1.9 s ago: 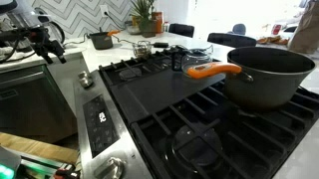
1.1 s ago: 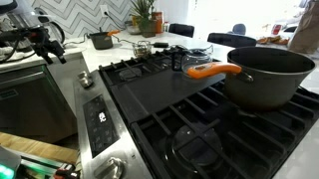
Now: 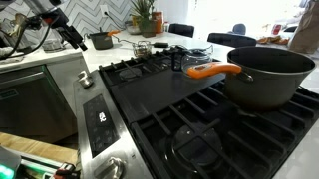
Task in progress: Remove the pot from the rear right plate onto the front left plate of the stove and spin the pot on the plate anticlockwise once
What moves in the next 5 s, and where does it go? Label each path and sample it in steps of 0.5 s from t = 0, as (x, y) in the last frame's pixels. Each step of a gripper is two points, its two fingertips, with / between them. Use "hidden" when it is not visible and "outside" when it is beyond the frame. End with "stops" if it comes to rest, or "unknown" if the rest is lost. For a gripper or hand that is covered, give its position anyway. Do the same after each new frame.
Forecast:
gripper: (86, 50)/(78, 49) (105, 38)/(101, 37) (118, 32)/(117, 30) (123, 31)/(123, 29) (138, 20)/(138, 19) (178, 17)/(172, 18) (208, 36)/(196, 32) (232, 44)/(214, 37) (231, 47)/(212, 40) (242, 61)/(220, 49) (246, 75)/(222, 60)

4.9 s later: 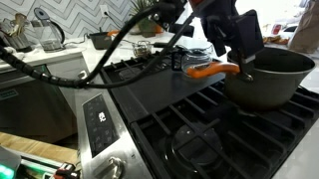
large dark pot with orange handle: (263, 78) (263, 78) (263, 78) (264, 79) (264, 79) (265, 78) (265, 76) (268, 73) (263, 59) (241, 31) (213, 10)
gripper: (247, 71)/(222, 57) (249, 80)/(226, 66) (242, 76)/(233, 71) (240, 77)/(230, 70) (237, 82)/(225, 73) (231, 79)/(230, 78) (234, 70)/(234, 70) (233, 71)/(233, 71) (242, 57)/(242, 57) (224, 30)/(224, 30) (187, 10)/(187, 10)

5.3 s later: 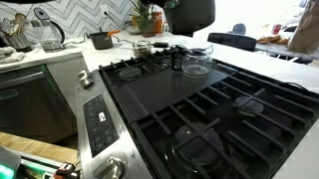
large dark pot with orange handle: (186, 7) (154, 15) (132, 28) (126, 31) (122, 39) (121, 48) (121, 53) (121, 54) stops
gripper: (167, 10)/(167, 10) (140, 20)/(140, 20) (121, 31)/(121, 31) (113, 33)/(113, 33) (113, 37)/(113, 37) (111, 53)/(111, 53) (112, 56)/(112, 56) (114, 58)/(113, 58) (115, 60)/(115, 60) (122, 58)/(112, 60) (126, 46)/(104, 49)

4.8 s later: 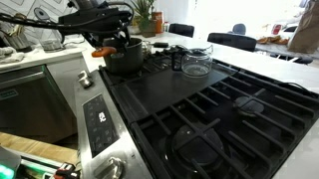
large dark pot with orange handle: (123, 55) (123, 55) (123, 55) (123, 55) (123, 55) (123, 55) (123, 55) (123, 56) (125, 55) (128, 55) (130, 55)
gripper: (126, 52)/(109, 54) (118, 36)/(93, 37) (97, 24)/(72, 26) (86, 41)/(72, 42) (92, 52)/(91, 52) (98, 57)/(98, 57) (107, 58)/(107, 58) (122, 56)/(122, 56) (137, 50)/(136, 50) (148, 46)/(148, 46) (155, 44)/(155, 44)

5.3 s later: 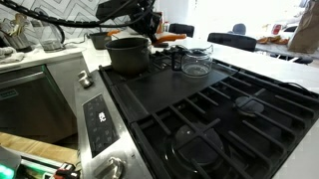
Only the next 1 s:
gripper: (155, 43)/(155, 43) (147, 49)/(147, 49) (126, 46)/(121, 46)

